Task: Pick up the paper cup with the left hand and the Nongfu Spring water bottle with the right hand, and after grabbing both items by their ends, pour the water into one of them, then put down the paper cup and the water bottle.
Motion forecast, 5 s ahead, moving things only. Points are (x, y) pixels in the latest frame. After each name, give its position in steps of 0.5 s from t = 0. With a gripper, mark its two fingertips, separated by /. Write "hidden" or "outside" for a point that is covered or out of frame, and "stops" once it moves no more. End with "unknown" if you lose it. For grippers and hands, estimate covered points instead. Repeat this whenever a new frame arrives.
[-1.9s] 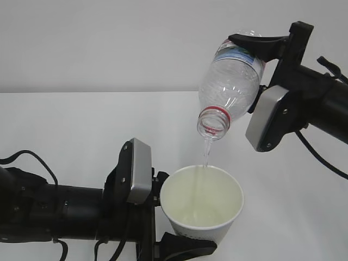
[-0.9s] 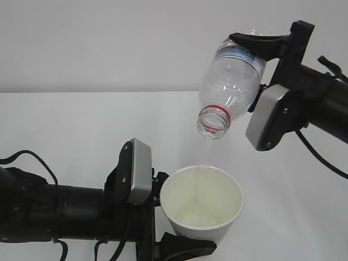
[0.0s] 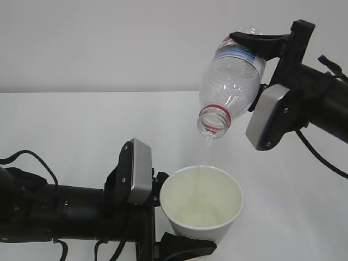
robot's left gripper: (204, 206)/(212, 246) (204, 206)/(212, 246) (204, 206)/(212, 246) (204, 206)/(212, 246) (204, 206)/(212, 246) (204, 208)/(212, 250) (206, 211)/(212, 253) stops

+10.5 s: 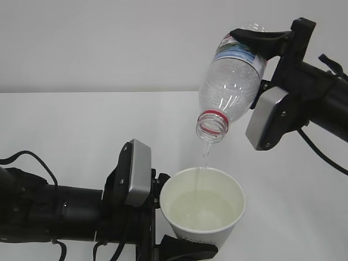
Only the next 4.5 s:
clear plastic water bottle: (232, 80) (232, 80) (232, 80) (232, 80) (232, 80) (233, 79) (233, 78) (234, 76) (235, 73) (237, 70)

